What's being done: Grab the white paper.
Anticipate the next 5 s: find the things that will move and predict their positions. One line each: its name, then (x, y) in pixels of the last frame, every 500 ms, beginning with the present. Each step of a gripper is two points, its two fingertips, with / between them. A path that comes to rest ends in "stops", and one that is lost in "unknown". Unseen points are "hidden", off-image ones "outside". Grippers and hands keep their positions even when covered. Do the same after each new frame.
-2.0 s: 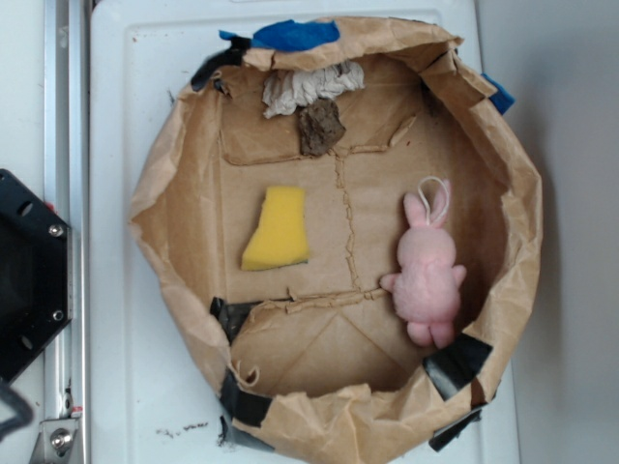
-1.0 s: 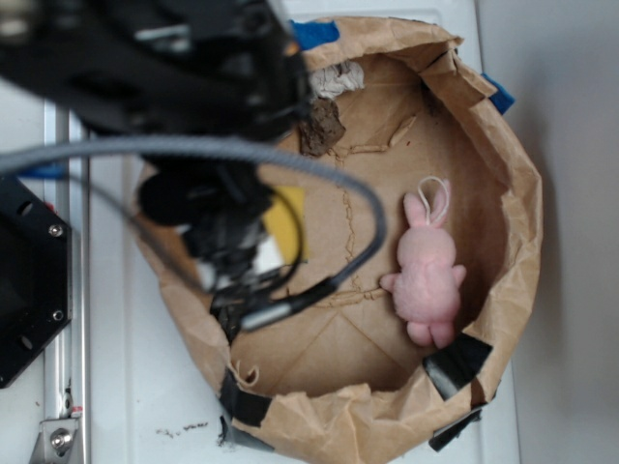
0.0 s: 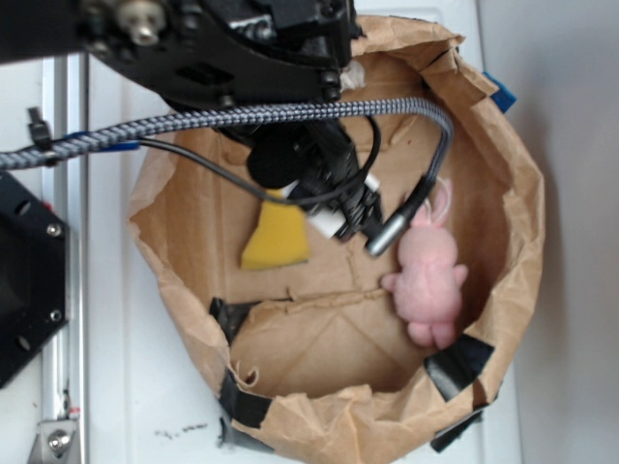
robot's right gripper: (251, 147)/(334, 237) (261, 184)/(364, 244) (270, 185)/(369, 241) (285, 171)/(371, 214) (287, 130)/(370, 166) (297, 101)/(381, 137) (289, 106)/(370, 140) (293, 117)/(368, 150) (324, 114)/(374, 139) (339, 101)/(385, 124) (338, 101)/(386, 128)

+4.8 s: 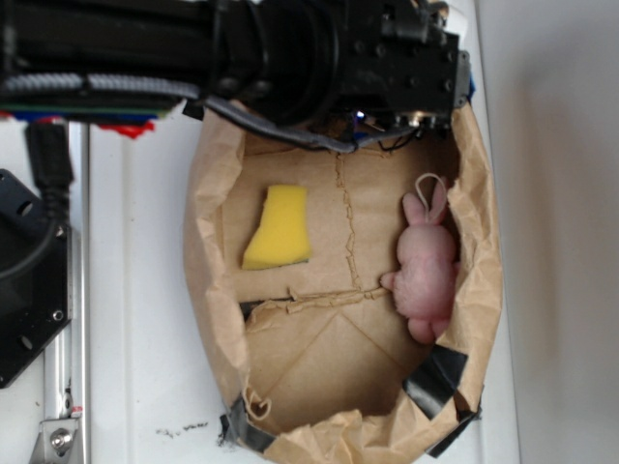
brown rock: (331, 121) (325, 126) (315, 144) (307, 158) (307, 158) (307, 158) hidden hidden hidden hidden hidden
yellow sponge: (278, 231) (277, 231) (276, 232) (275, 232) (275, 232) (275, 232) (275, 232) (273, 237) (264, 254) stops
robot's right gripper: (338, 102)/(383, 126) (315, 117)/(364, 147) (306, 125)/(367, 164) (295, 124)/(372, 174) (303, 115)/(377, 162) (306, 104)/(377, 148) (308, 121)/(375, 164) (280, 158)/(322, 183) (249, 176)/(291, 201) (235, 175)/(294, 212) (265, 143)/(338, 187)

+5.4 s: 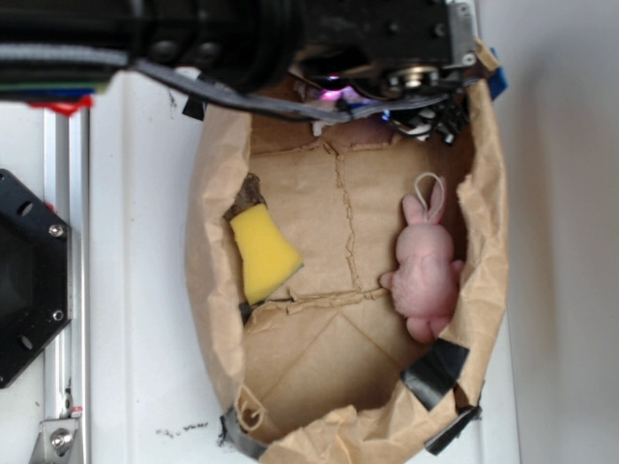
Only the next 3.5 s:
crumpled white paper: (348, 102) (352, 101) (352, 101) (343, 104) (334, 108) stops
robot's right gripper: (340, 95)/(414, 137) (349, 91)/(423, 134) (349, 91)/(423, 134) (332, 96)/(403, 138) (314, 102)/(384, 144) (324, 112)/(377, 142) (329, 118)/(371, 143) (337, 129)/(379, 159)

